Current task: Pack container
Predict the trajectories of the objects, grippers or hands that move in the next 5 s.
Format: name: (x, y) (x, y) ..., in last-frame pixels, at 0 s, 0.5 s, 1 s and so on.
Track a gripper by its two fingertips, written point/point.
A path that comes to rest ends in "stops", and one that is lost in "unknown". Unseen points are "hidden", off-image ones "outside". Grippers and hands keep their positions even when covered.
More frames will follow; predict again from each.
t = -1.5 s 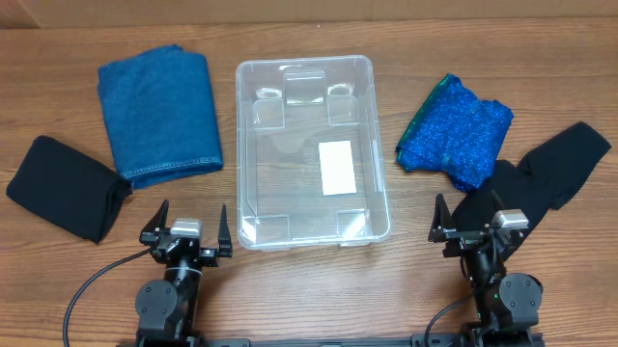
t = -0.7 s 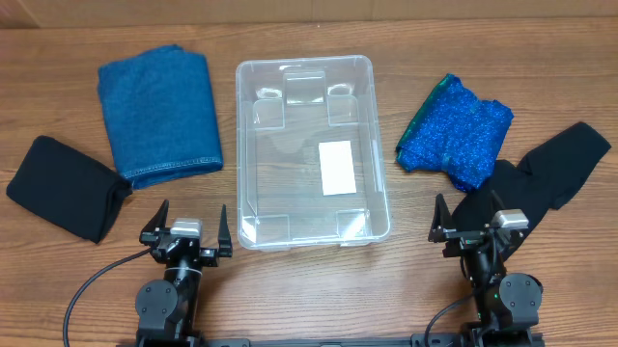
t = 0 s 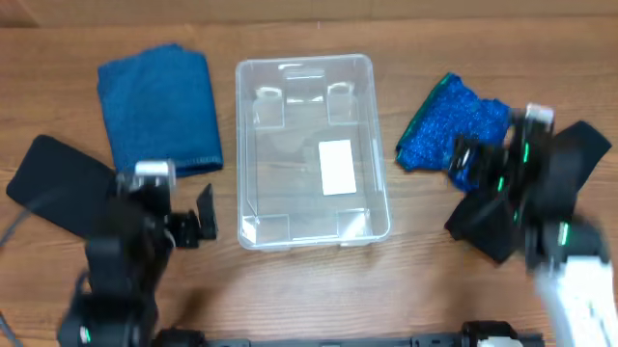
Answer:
blue sequin cloth: (455, 133) (453, 133) (450, 133) (381, 120) (312, 111) (306, 135) (305, 140) stops
folded black cloth: (498, 210) (498, 210) (498, 210) (498, 210) (498, 210) (498, 210) (498, 210) (494, 209) (452, 154) (319, 190) (322, 200)
robot's left gripper: (149, 186)/(208, 185) (156, 178)/(215, 176) (156, 177)/(215, 176) (152, 184)/(211, 179) (121, 200)/(174, 180) stops
robot's right gripper: (459, 138)/(513, 146) (493, 129)/(534, 147) (478, 142)/(487, 147) (443, 52)/(445, 52) (302, 100)/(304, 100) (330, 102)/(377, 103) (531, 172)/(569, 210) (505, 210)/(522, 234) (460, 98)/(463, 99) (322, 218)/(323, 215) (352, 127)/(400, 105)

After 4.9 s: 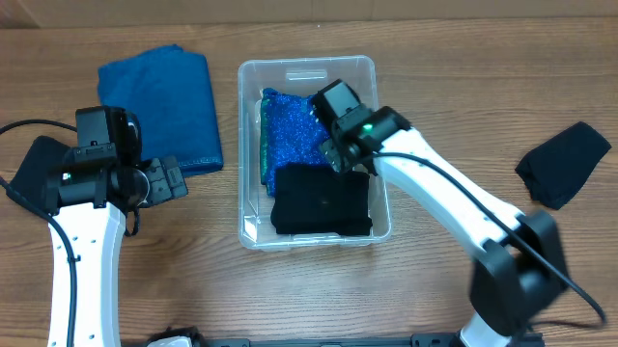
narrow folded black cloth: (564, 165) (541, 131) (518, 97) (494, 64) (332, 181) (312, 208) stops
robot's left gripper: (122, 199)/(174, 180) (122, 199)/(174, 180) (121, 199)/(174, 180) (122, 199)/(174, 180) (121, 199)/(174, 180) (122, 199)/(174, 180) (113, 198)/(168, 184) (95, 200)/(138, 167) (44, 246)/(62, 200) (56, 240)/(72, 200) (80, 232)/(90, 194)
robot's right gripper: (342, 151)/(369, 129) (576, 127)/(609, 167) (553, 169)/(571, 196) (493, 78)/(496, 79) (328, 212)/(328, 208) (337, 195)/(356, 151) (441, 103)/(503, 99) (471, 111)/(528, 120) (486, 111)/(539, 127) stops

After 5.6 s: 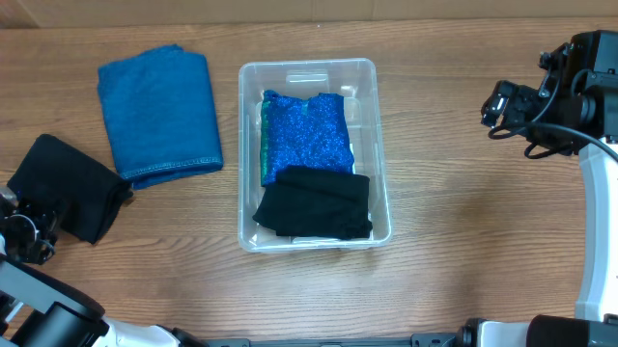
large folded black cloth: (70, 188) (70, 188) (80, 186) (226, 146) (316, 134) (325, 139) (322, 141) stops
folded blue jeans: (160, 116) (160, 116) (160, 116) (160, 116) (160, 116) (160, 116) (160, 116) (160, 116) (160, 116) (163, 116) (137, 85)
robot's left gripper: (57, 234)/(73, 193) (62, 225)/(75, 187) (91, 199)/(91, 198) (168, 142)/(169, 141) (325, 136)/(327, 137) (303, 147)/(330, 158) (310, 131)/(310, 131) (260, 121)/(306, 132) (66, 137)/(107, 108) (120, 129)/(143, 110) (122, 70)/(125, 69)

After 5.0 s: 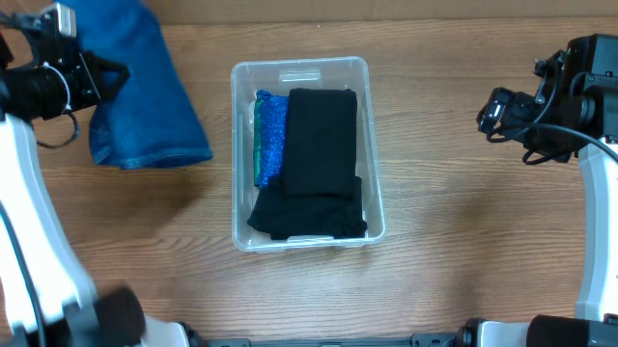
folded blue jeans: (137, 85) (311, 120) (301, 147) stops
robot's left gripper: (122, 70)/(125, 69) (318, 104)/(322, 104) (248, 126)/(297, 132) (272, 84)/(272, 84) (240, 85)/(281, 85) (86, 109)/(151, 87) (87, 243)/(150, 217) (118, 263)/(175, 242) (119, 263)/(175, 242) (119, 263)/(175, 242) (108, 258)/(165, 234)
robot's right gripper: (481, 122)/(533, 137) (480, 123)/(533, 139) (480, 123)/(533, 138) (480, 123)/(533, 138) (477, 116)/(529, 130) (434, 88)/(491, 85) (449, 195)/(506, 191) (448, 209)/(504, 206) (454, 191)/(512, 185) (439, 196)/(491, 192) (440, 196)/(491, 192)

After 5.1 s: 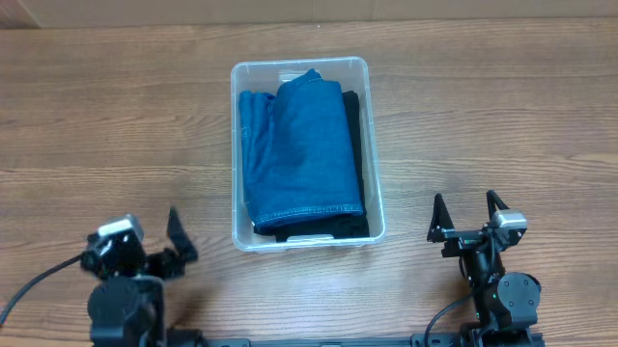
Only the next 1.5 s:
robot's left gripper: (112, 230)/(170, 211) (160, 207)/(213, 206) stops

